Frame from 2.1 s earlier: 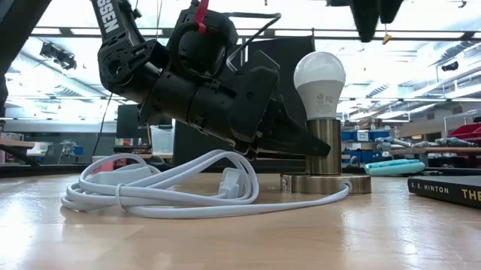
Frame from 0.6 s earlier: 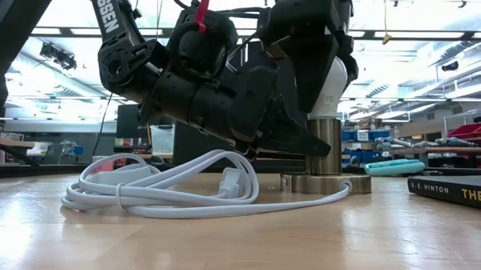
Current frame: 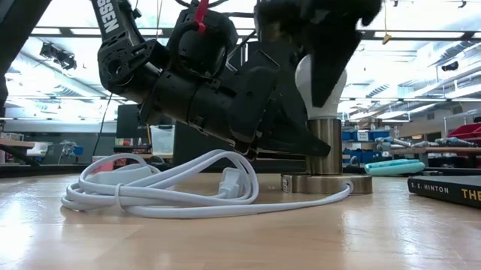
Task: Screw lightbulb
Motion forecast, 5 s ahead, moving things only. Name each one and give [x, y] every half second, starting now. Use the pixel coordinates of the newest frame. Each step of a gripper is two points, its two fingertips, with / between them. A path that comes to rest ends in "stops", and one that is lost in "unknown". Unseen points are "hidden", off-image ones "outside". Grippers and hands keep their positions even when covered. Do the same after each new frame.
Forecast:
white lightbulb: [322, 89] [322, 89] [322, 89] [322, 89] [321, 90] [320, 89] [319, 83] [317, 64] [328, 34] [372, 15] [391, 48]
brushed metal lamp base: [326, 160] [325, 160] [325, 160] [325, 160] [325, 160] [325, 160] [325, 160] [325, 160] [324, 160] [318, 160] [307, 160]
robot's left gripper: [319, 164]/[327, 160] [318, 164]/[327, 161] [317, 166]/[326, 163] [318, 165]/[326, 162] [317, 165]/[326, 162] [317, 166]/[326, 163] [317, 166]/[326, 163] [317, 166]/[326, 163] [316, 167]/[325, 165] [311, 165]/[321, 163] [289, 173]/[300, 176]
robot's right gripper: [318, 106]/[309, 115] [337, 107]/[299, 109] [334, 111]/[293, 108] [343, 111]/[297, 109] [340, 112]/[296, 110] [339, 122]/[296, 120] [335, 120]/[301, 119] [321, 89]/[292, 86] [335, 64]/[308, 65] [384, 29]/[358, 39] [372, 49]/[367, 52]

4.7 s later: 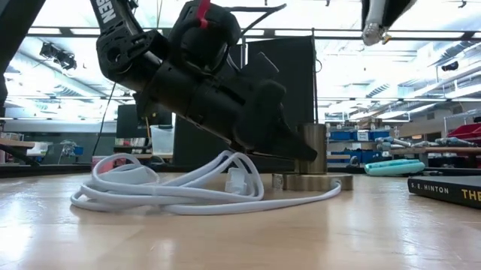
white lightbulb: [378, 8] [400, 74] [398, 114] [396, 153] [394, 163] [389, 164] [375, 164] [372, 164] [386, 164] [395, 164] [396, 164]
brushed metal lamp base: [312, 160] [304, 160] [304, 160] [304, 160] [298, 160] [287, 160] stops
coiled white power cord: [183, 187] [186, 187] [186, 187] [186, 187] [175, 187] [160, 187] stops
robot's left gripper: [302, 166]/[313, 167] [289, 174]/[300, 177] [289, 173]/[300, 177] [291, 171]/[301, 175] [292, 174]/[302, 178] [275, 171]/[282, 174] [256, 146]/[262, 147] [242, 126]/[248, 128] [243, 30]/[241, 18] [207, 4]/outside [145, 75]/[110, 54]
robot's right gripper: [388, 24]/[366, 31] [372, 84]/[374, 84] [357, 124]/[372, 126] [361, 148]/[377, 150] [360, 146]/[373, 148] [366, 94]/[377, 99] [360, 33]/[367, 43] [371, 20]/[374, 33] [408, 29]/[401, 45] [444, 40]/[418, 67] [453, 55]/[421, 81]

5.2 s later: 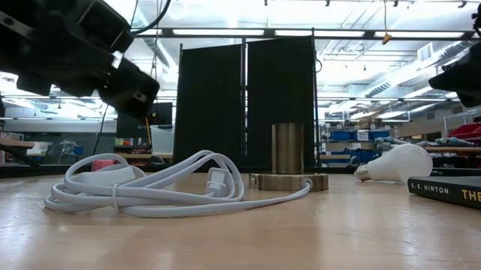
white lightbulb: [397, 164] [392, 164] [381, 164] [375, 164] [386, 164] [394, 164] [397, 164] [392, 164] [388, 164] [383, 164] [379, 164]
robot's left gripper: [149, 89]/[119, 70] [164, 96]/[142, 80] [145, 86]/[120, 70] [106, 135]/[78, 125] [92, 105]/[64, 92] [87, 80]/[58, 65] [85, 54]/[55, 36] [103, 63]/[81, 47] [117, 71]/[102, 58] stops
robot's right gripper: [470, 53]/[429, 83] outside/[434, 98] [478, 140]/[435, 144] [479, 143]/[437, 146] [467, 125]/[429, 136] [424, 77]/[404, 104] [397, 57]/[388, 87] [384, 52]/[381, 82] [373, 64]/[377, 89] [371, 76]/[382, 96] [373, 79]/[386, 98]

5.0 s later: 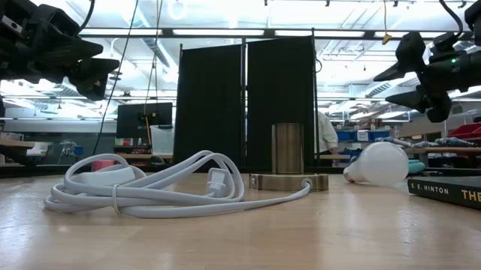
white lightbulb: [379, 164] [384, 164] [390, 164] [392, 164] [385, 164] [378, 164] [380, 164] [388, 164] stops
robot's right gripper: [373, 79]/[386, 98] [373, 79]/[386, 98] [373, 79]/[386, 98] [372, 40]/[367, 65] [439, 12]/[394, 33] stops

